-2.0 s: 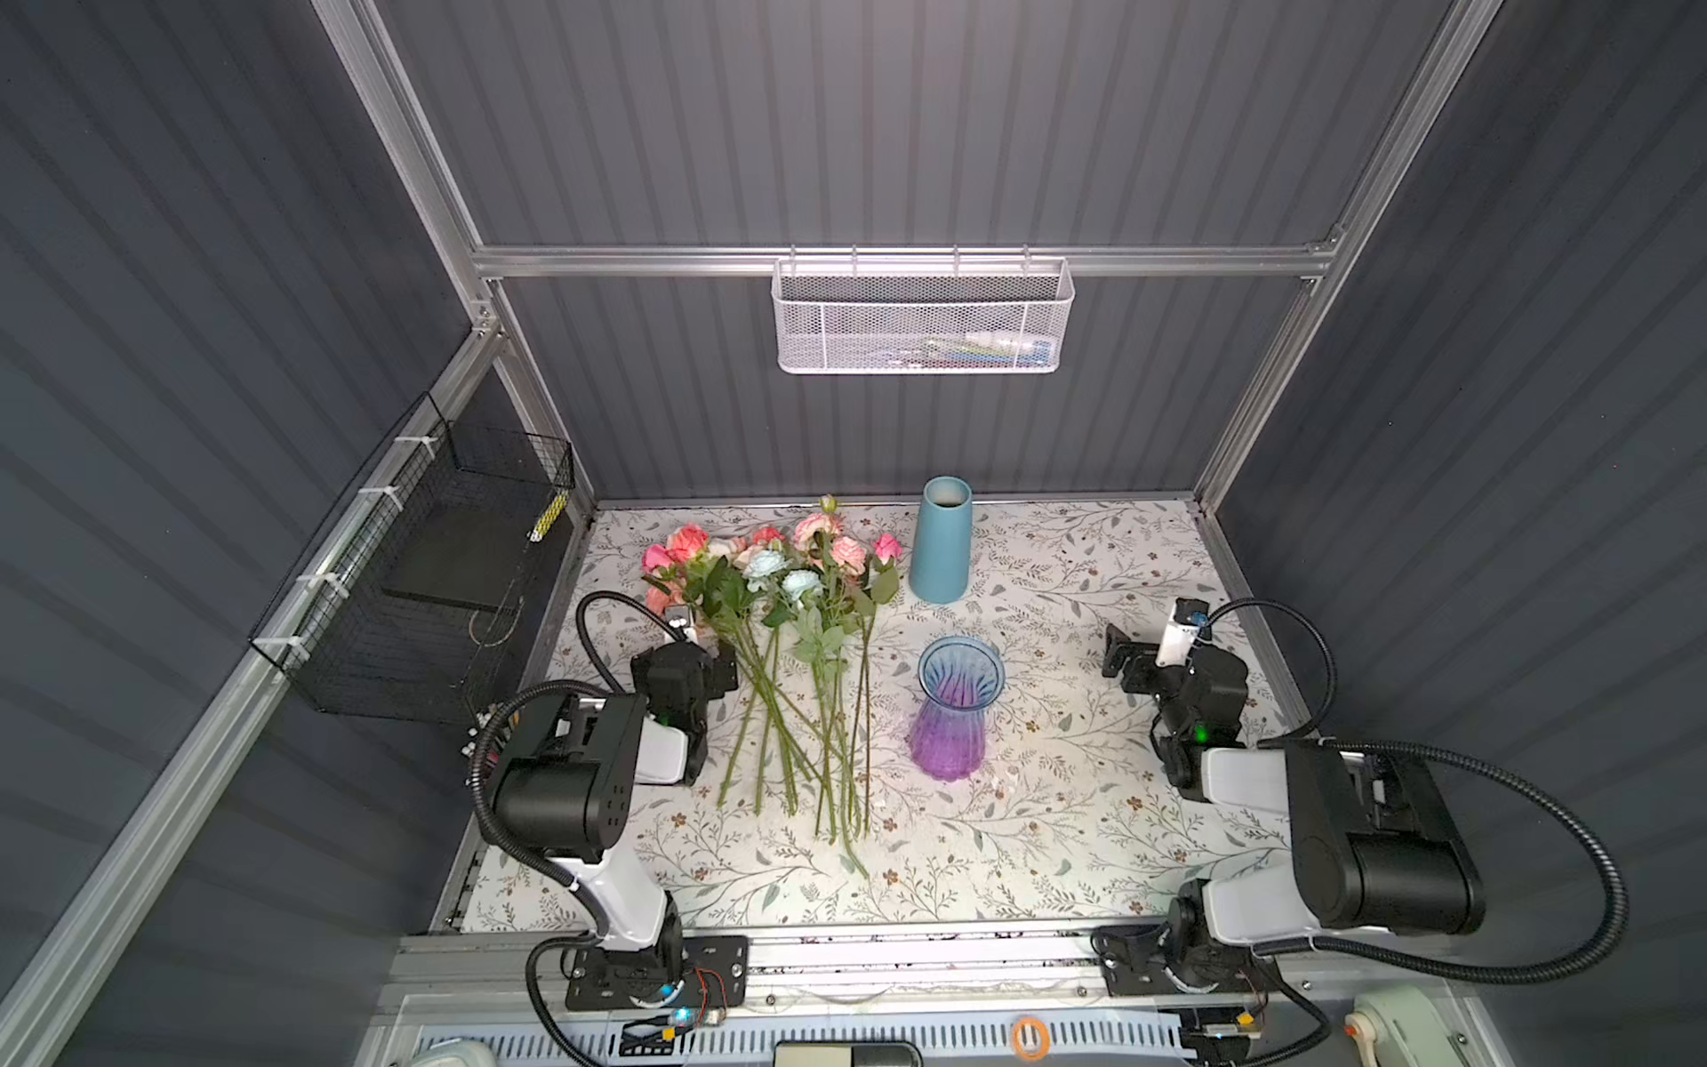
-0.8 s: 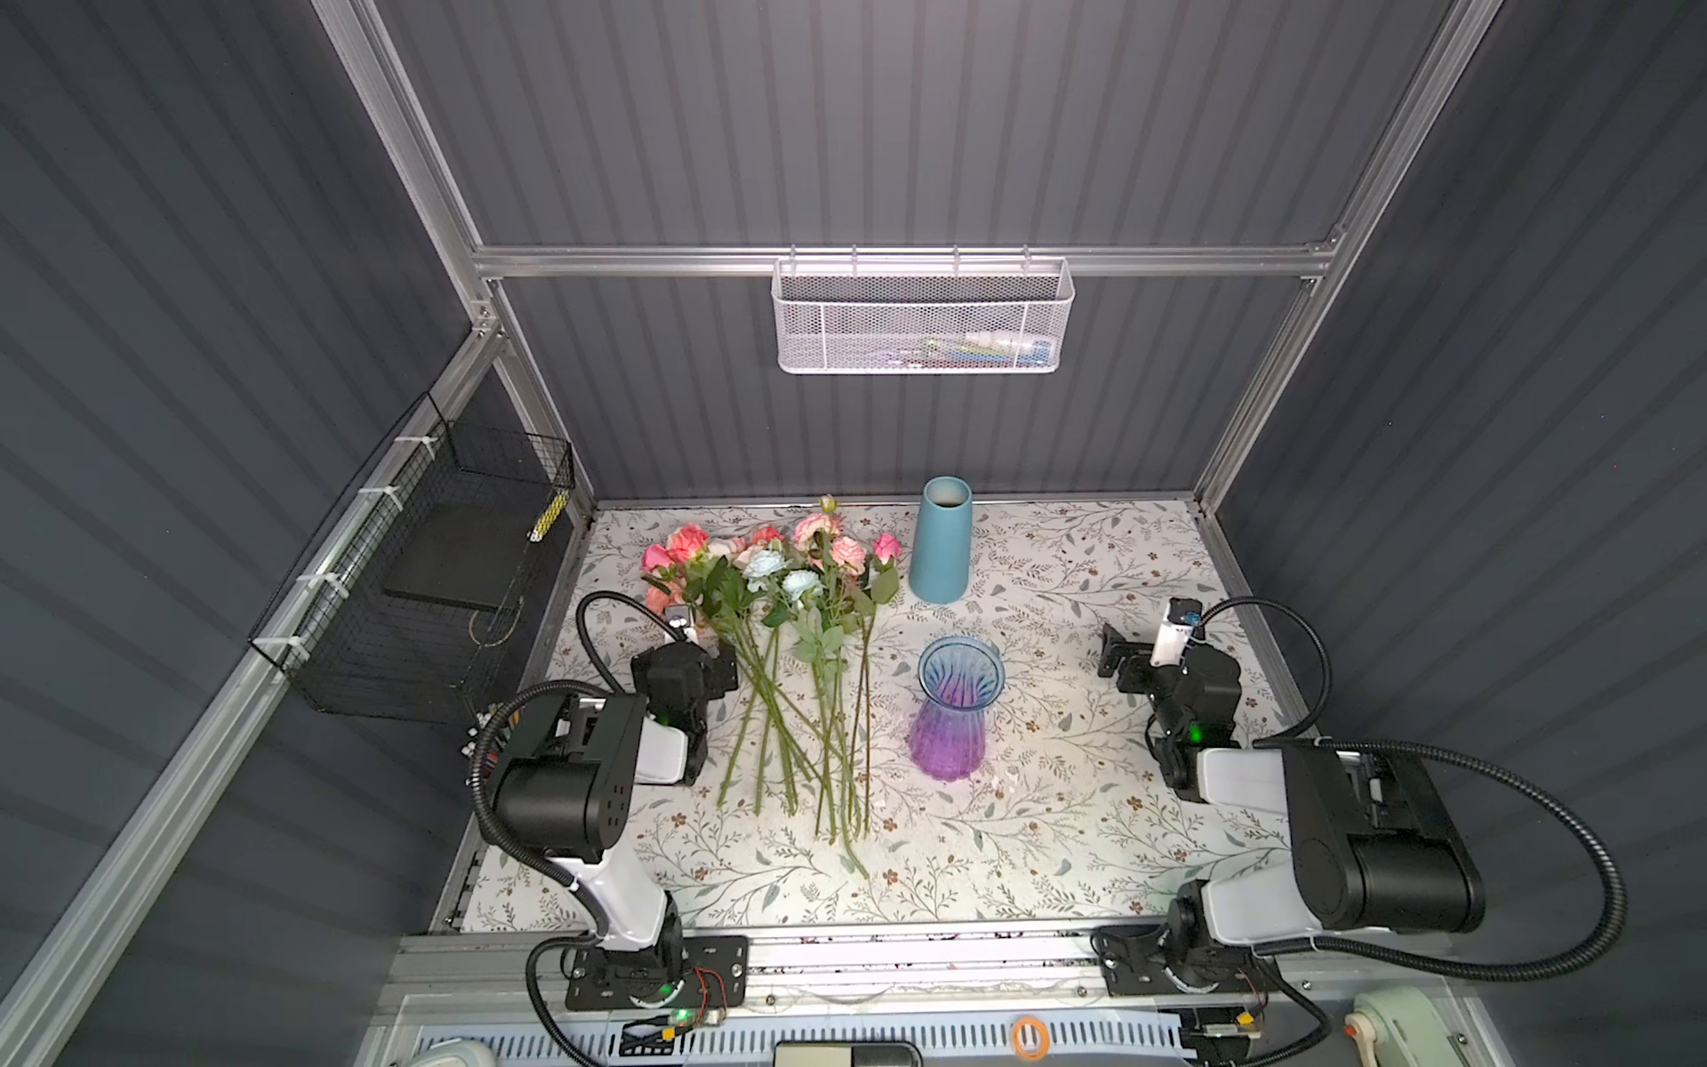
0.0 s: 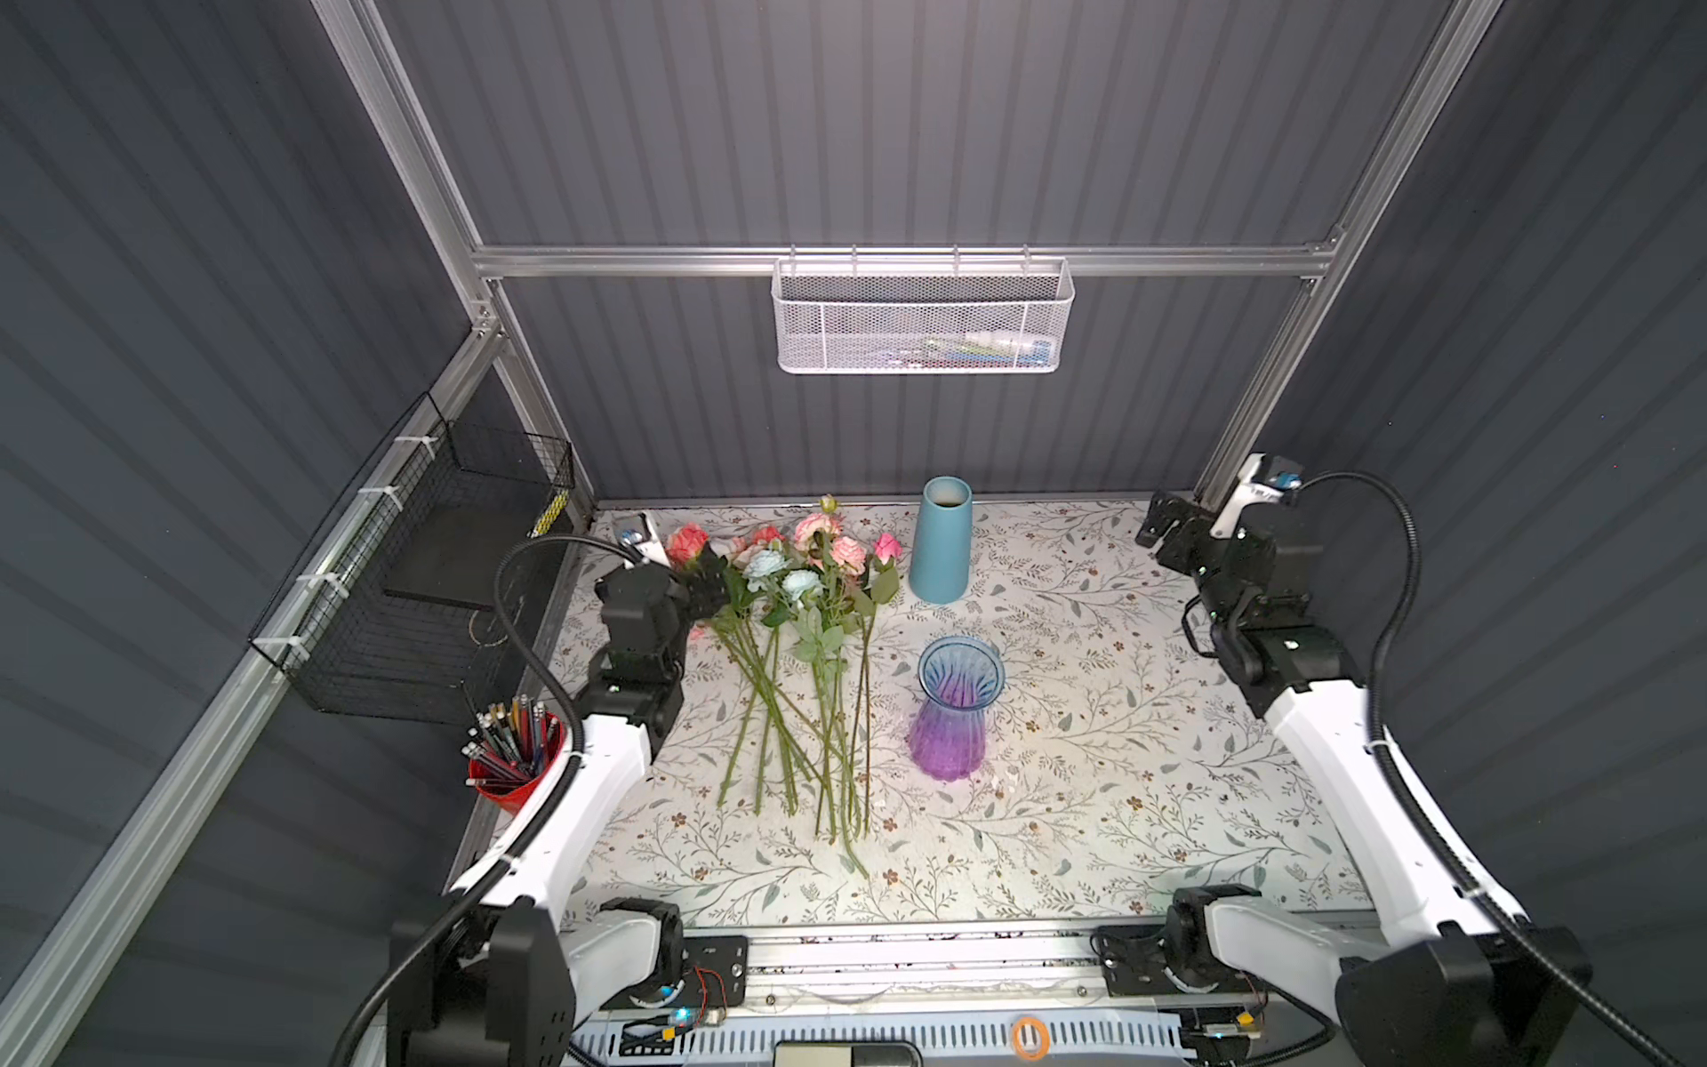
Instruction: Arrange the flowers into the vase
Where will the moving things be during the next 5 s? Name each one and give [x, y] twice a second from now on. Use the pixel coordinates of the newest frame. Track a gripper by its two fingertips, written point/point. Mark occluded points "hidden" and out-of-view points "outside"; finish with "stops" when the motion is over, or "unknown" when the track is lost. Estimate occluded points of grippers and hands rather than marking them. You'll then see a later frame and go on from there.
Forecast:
pink peony stem with bud: [835, 648] [835, 648] [835, 648] [835, 648] [835, 648] [835, 648] [832, 650] [832, 635] [828, 576] [834, 490] [882, 455]
robot's left gripper: [632, 565]/[705, 549] [699, 601]/[720, 591] [851, 667]/[859, 667] [853, 689]/[857, 689] [838, 687]/[853, 687] [834, 707]/[845, 708] [841, 709]/[845, 708] [832, 694]/[836, 694] [816, 649]/[819, 649] [823, 624]/[827, 626] [868, 596]/[872, 598]
robot's right gripper: [1161, 495]/[1233, 519] [1083, 604]/[1112, 614] [1072, 641]/[1101, 650] [1070, 648]/[1100, 656] [1069, 649]/[1099, 658] [1070, 651]/[1101, 660] [1071, 654]/[1102, 663] [1071, 653]/[1102, 662] [1067, 645]/[1099, 654] [1002, 603]/[1037, 599] [873, 556]/[900, 542]

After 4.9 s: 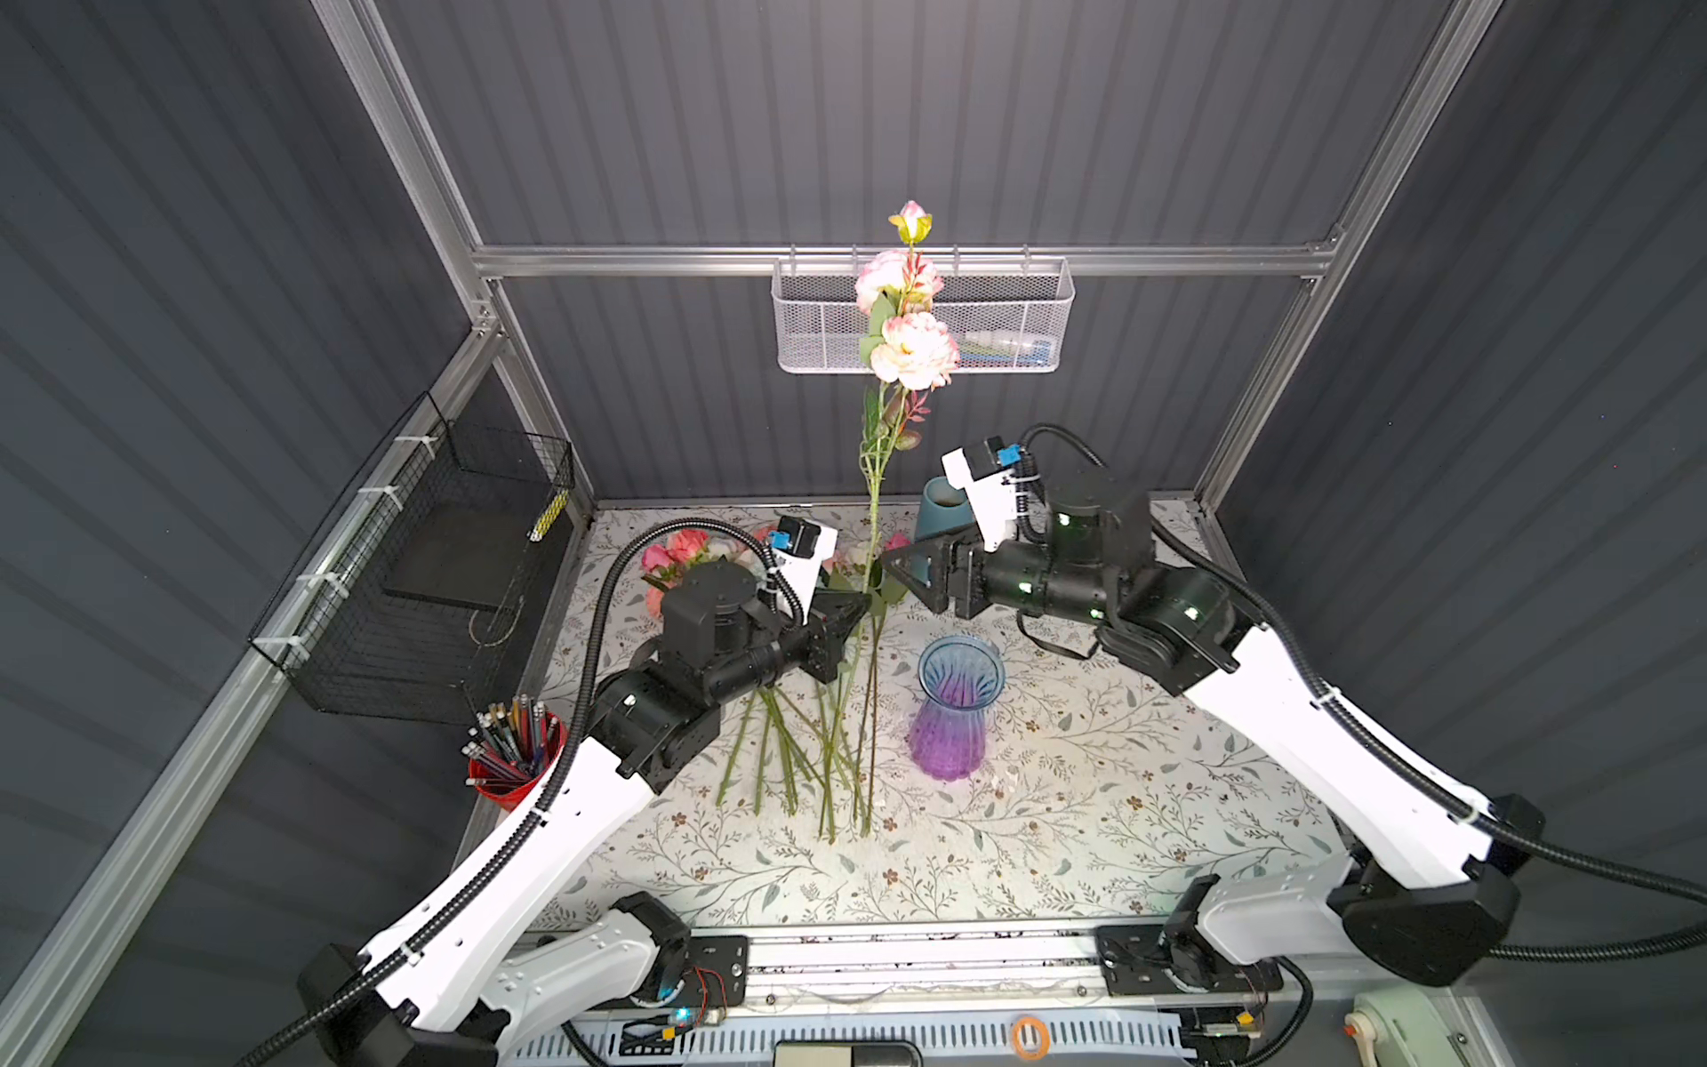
pink peony stem with bud: [883, 456] [878, 451] [888, 435] [1080, 296] [1088, 354] [1022, 471] [960, 506] [944, 502] stops
robot's left gripper: [866, 598]/[870, 600] [871, 595]/[874, 597] [819, 589]/[883, 614] [706, 630]/[781, 636] [713, 648]/[786, 649] [732, 676]/[800, 668] [735, 680]/[802, 669] [734, 671]/[797, 656] [784, 668]/[810, 663] [842, 656]/[871, 658] [838, 661]/[865, 665]
robot's right gripper: [887, 559]/[916, 544] [855, 553]/[860, 551] [863, 539]/[865, 539] [990, 447]/[992, 447] [1029, 498]/[1031, 498] [989, 580]/[994, 579] [963, 615]/[985, 613] [1005, 613]/[1032, 610] [1017, 639]/[1051, 637] [1052, 639]/[1087, 642] [1055, 642]/[1089, 648]

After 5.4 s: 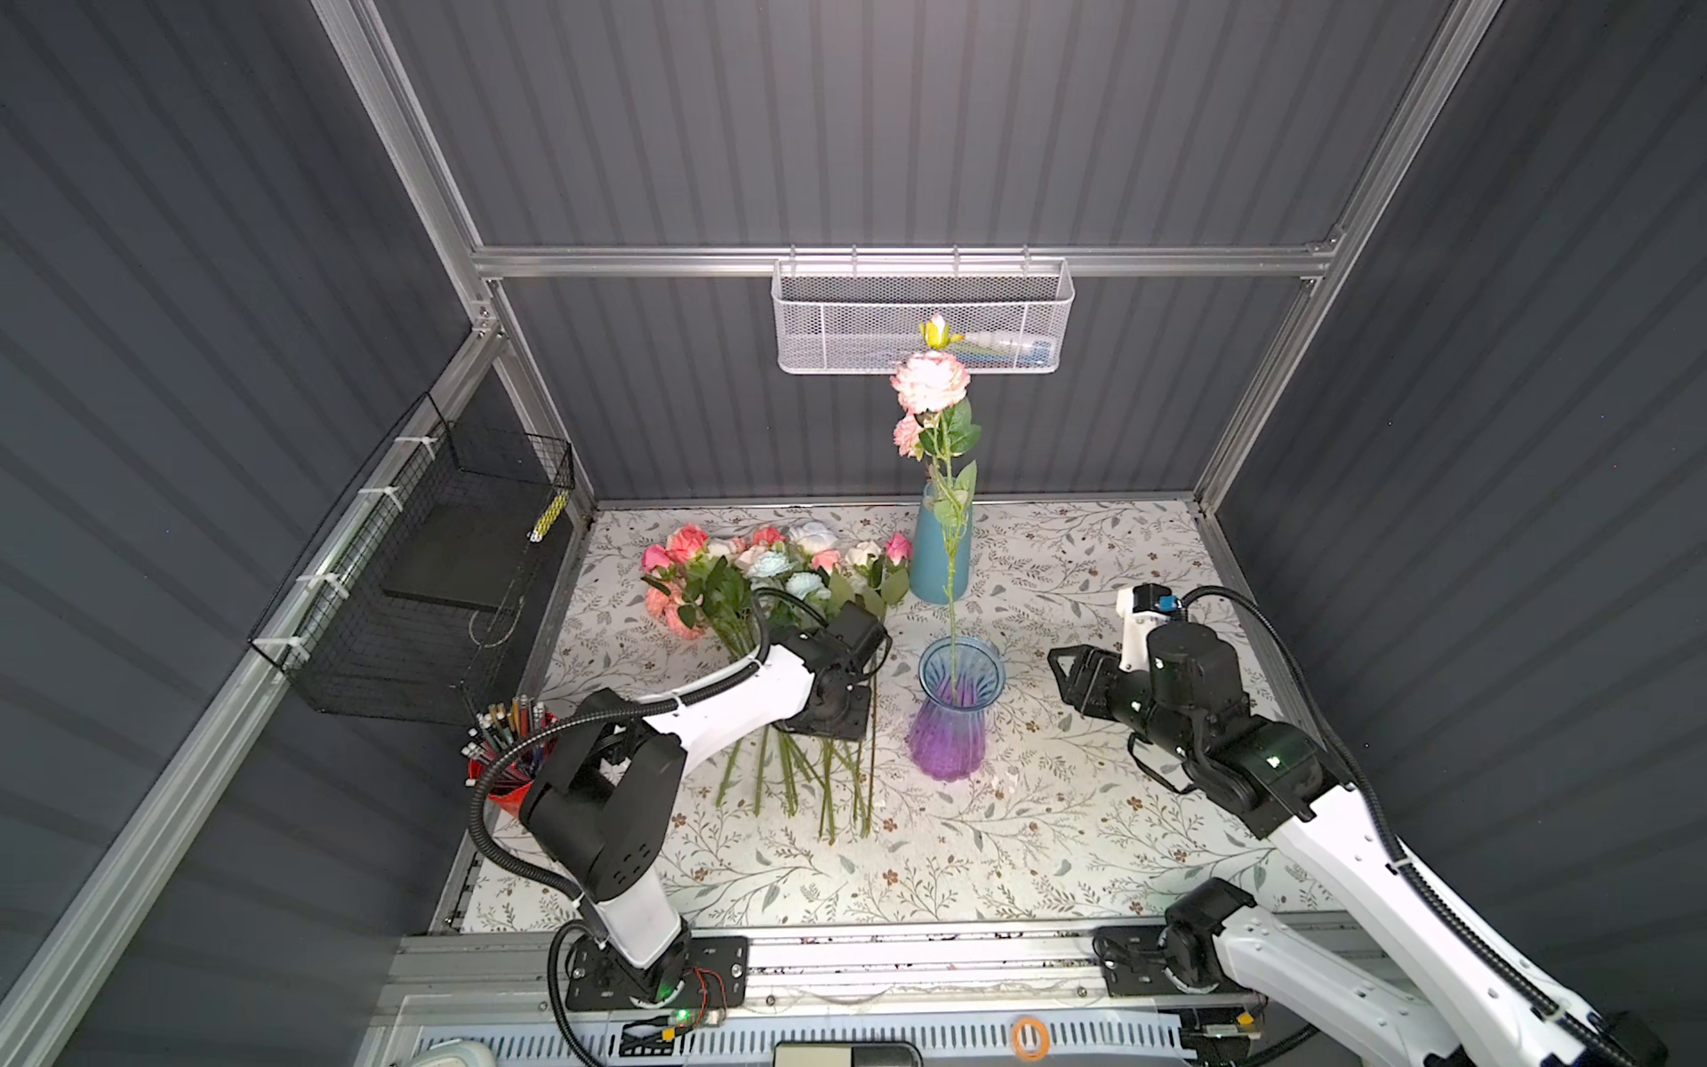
pale pink rose: [837, 670] [837, 670] [841, 670] [844, 663] [792, 614] [742, 540] [815, 504] [855, 496] [850, 495] [845, 494] [877, 499]
robot's left gripper: [824, 721]/[853, 725] [829, 735]/[841, 737] [832, 734]/[844, 736] [832, 735]/[835, 736] [801, 673]/[804, 674] [758, 644]/[761, 645] [844, 609]/[847, 611] [858, 616]/[861, 618] [850, 622]/[854, 624] [815, 614]/[853, 631] [758, 631]/[806, 644]
robot's right gripper: [1052, 650]/[1084, 657] [1042, 650]/[1073, 657] [1048, 653]/[1079, 660] [1049, 654]/[1081, 661] [1049, 632]/[1080, 638] [1014, 603]/[1049, 598] [929, 549]/[957, 524] [841, 530]/[866, 514] [835, 525]/[840, 522] [833, 516]/[835, 514] [866, 500]/[867, 499]

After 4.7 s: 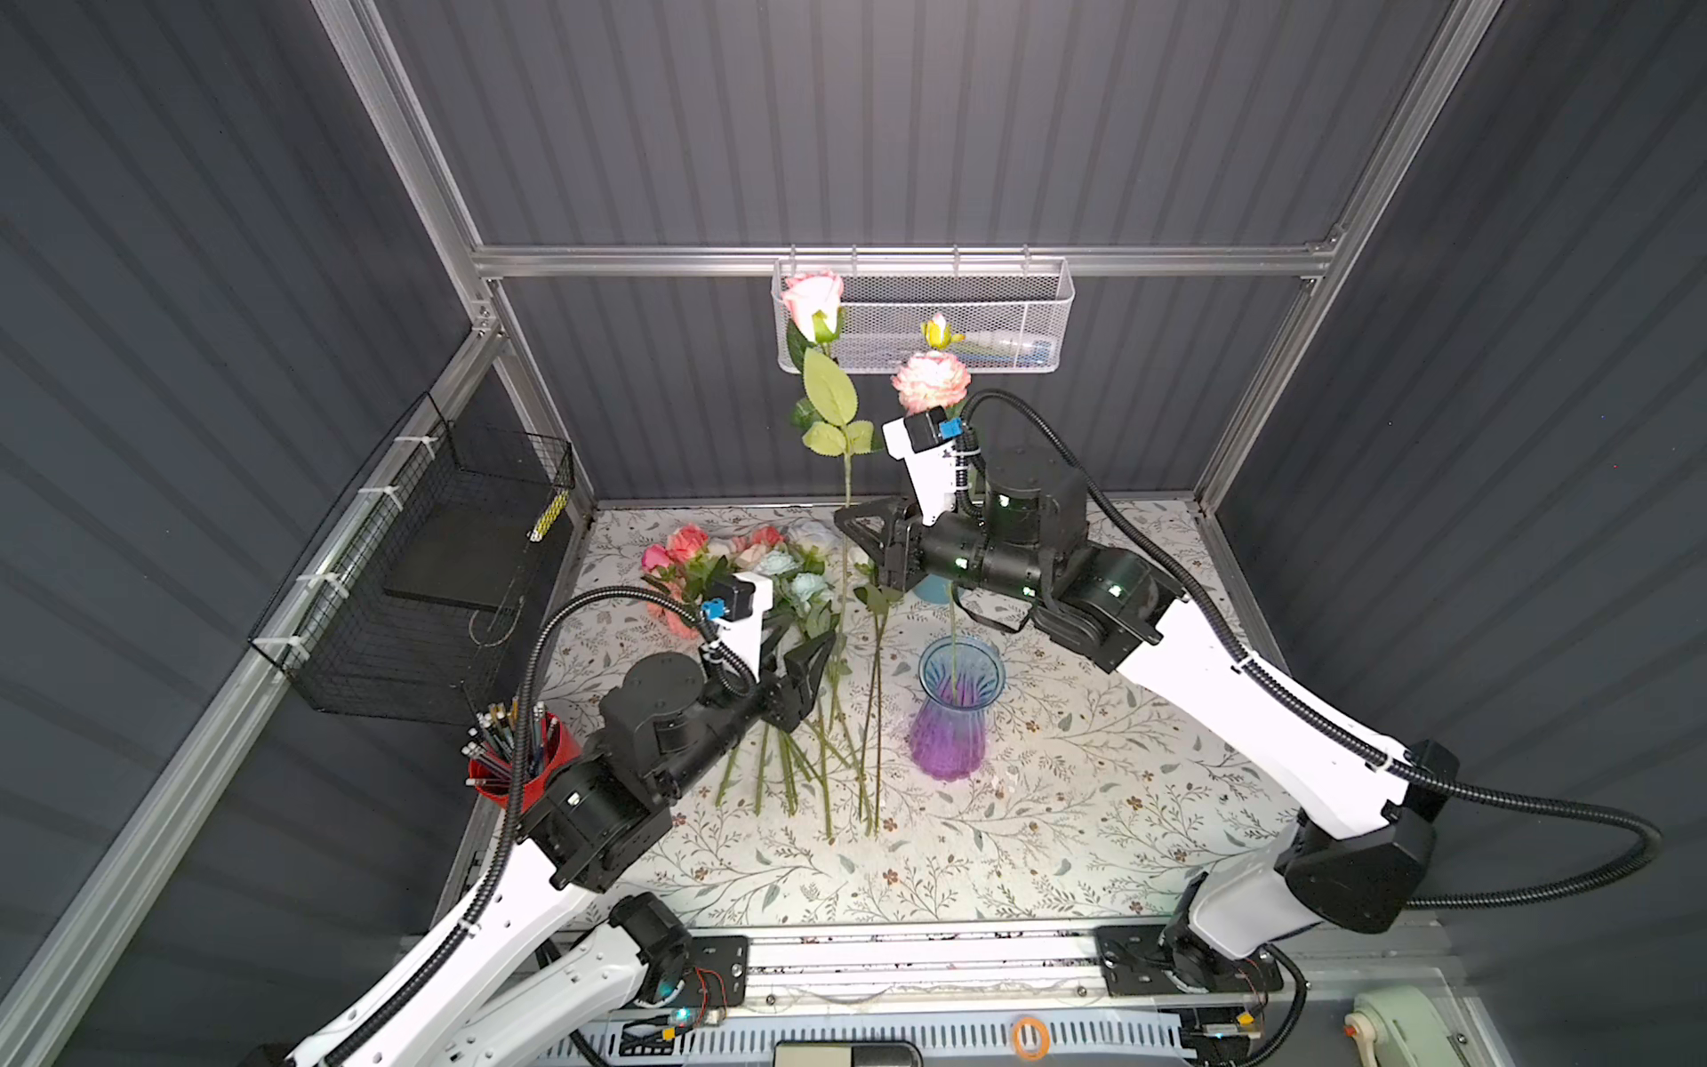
pale pink rose: [843, 493] [900, 502] [957, 511] [1006, 528] [1020, 572] [1035, 579] stops
pale blue flower stem: [814, 632] [814, 632] [814, 632] [814, 632] [814, 632] [814, 632] [814, 632] [820, 610] [836, 554] [852, 497] [868, 471]
robot's left gripper: [794, 618]/[835, 635] [736, 636]/[801, 646] [743, 652]/[817, 655] [746, 652]/[819, 654] [758, 653]/[831, 655] [787, 655]/[833, 650] [821, 699]/[852, 693] [842, 698]/[847, 697] [827, 638]/[832, 638] [813, 584]/[818, 585] [874, 572]/[879, 575]
robot's right gripper: [839, 516]/[841, 515] [920, 476]/[922, 475] [1030, 460]/[1032, 459] [991, 572]/[998, 569] [1003, 581]/[1019, 576] [1044, 618]/[1074, 610] [1086, 646]/[1119, 646] [1094, 647]/[1127, 647] [1081, 648]/[1115, 647] [1048, 609]/[1080, 605] [968, 595]/[994, 578]

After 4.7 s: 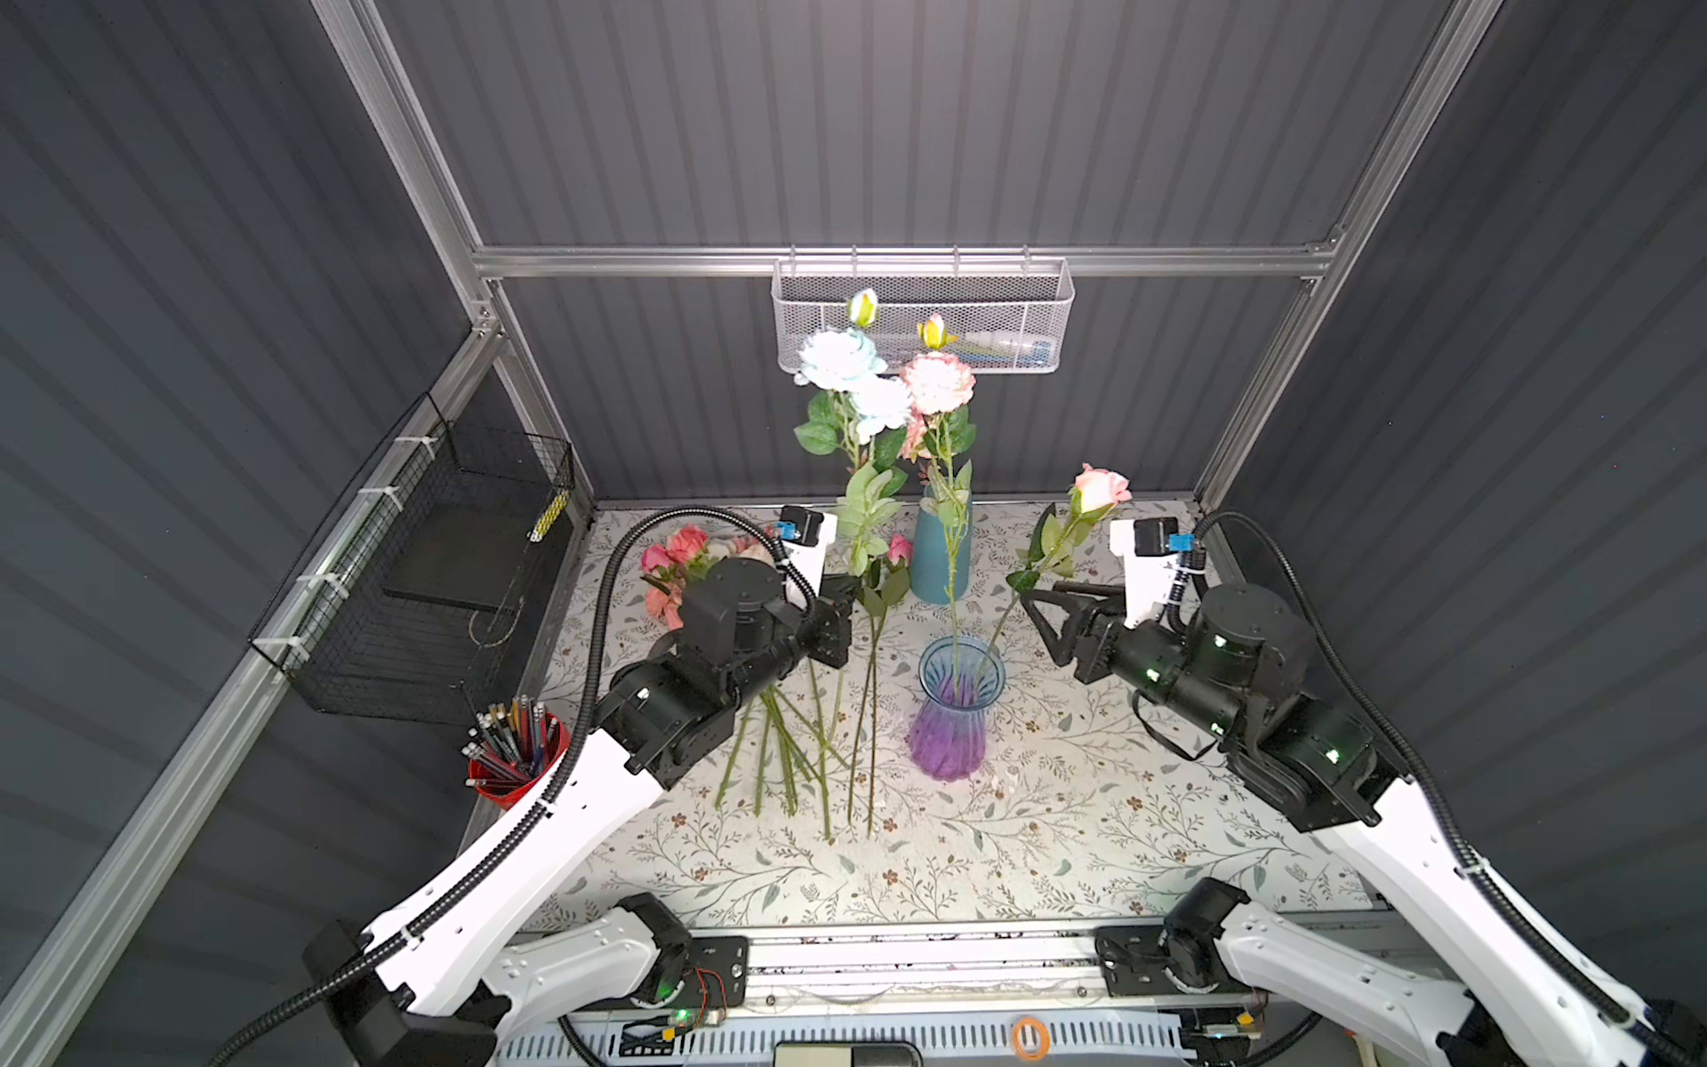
pale blue flower stem: [859, 475] [874, 469] [890, 464] [914, 444] [944, 416] [980, 443] [979, 525] [964, 564] [944, 569] stops
robot's left gripper: [851, 578]/[855, 579] [886, 574]/[891, 577] [894, 578]/[899, 581] [855, 573]/[902, 600] [723, 620]/[801, 640] [696, 628]/[778, 630] [710, 628]/[791, 631] [735, 631]/[814, 636] [757, 640]/[833, 644] [727, 653]/[801, 646] [702, 682]/[777, 666]
robot's right gripper: [1026, 596]/[1055, 587] [921, 588]/[946, 569] [876, 552]/[891, 546] [874, 541]/[877, 540] [930, 511]/[933, 509] [990, 509]/[995, 506] [978, 586]/[994, 581] [962, 601]/[1001, 590] [973, 649]/[1019, 633] [978, 662]/[1019, 639] [1011, 648]/[1050, 617]

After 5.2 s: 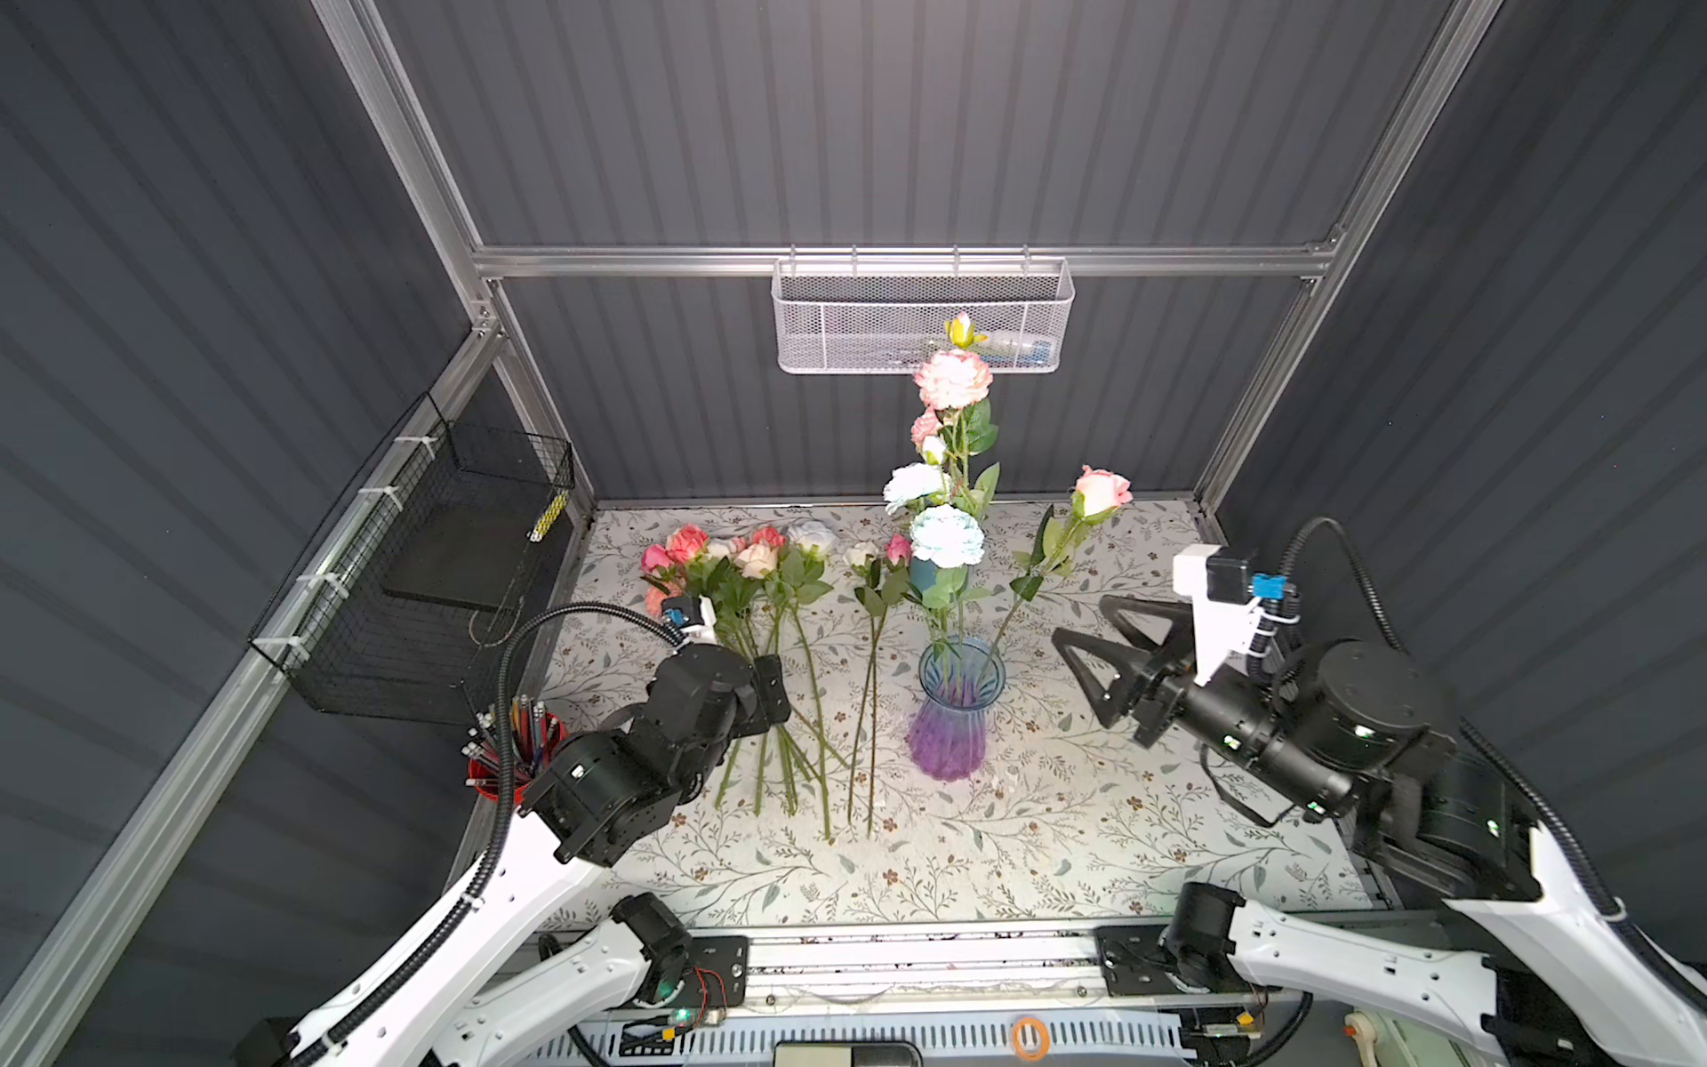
cream white rose: [806, 667] [806, 667] [806, 667] [807, 666] [814, 655] [809, 607] [759, 535] [840, 495] [840, 486] [840, 490] [890, 421]
robot's left gripper: [707, 676]/[779, 662] [785, 670]/[817, 665] [817, 670]/[838, 667] [803, 668]/[831, 663] [826, 679]/[829, 679] [826, 619]/[830, 619] [784, 615]/[787, 615] [863, 588]/[866, 589] [859, 593]/[862, 594] [851, 594]/[859, 598] [728, 618]/[800, 642]
robot's right gripper: [1058, 637]/[1099, 605] [1173, 660]/[1202, 654] [1131, 665]/[1165, 659] [1078, 636]/[1111, 630] [1026, 607]/[1056, 602] [1029, 584]/[1062, 578] [1023, 583]/[1053, 574] [921, 571]/[951, 559] [846, 565]/[878, 555] [830, 551]/[832, 551] [867, 499]/[869, 499]

